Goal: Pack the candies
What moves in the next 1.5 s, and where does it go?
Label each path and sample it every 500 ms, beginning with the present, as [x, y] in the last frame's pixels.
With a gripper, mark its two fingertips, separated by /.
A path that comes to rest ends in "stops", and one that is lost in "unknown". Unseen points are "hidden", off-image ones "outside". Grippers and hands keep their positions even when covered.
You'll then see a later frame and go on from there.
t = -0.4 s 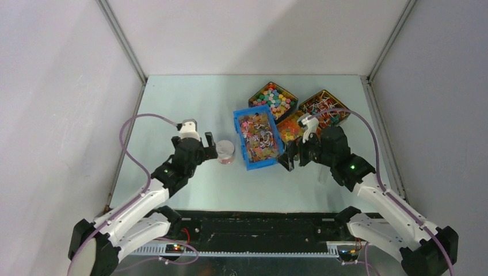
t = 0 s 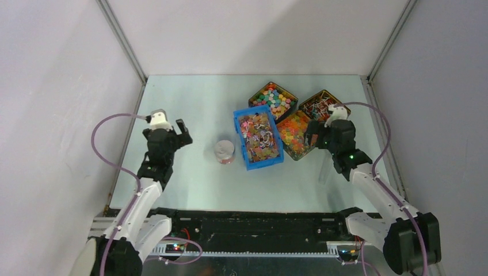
robot's right gripper: [305, 134]/[327, 135] [319, 141]/[340, 142] [323, 134]/[344, 135] [325, 132]/[347, 134]

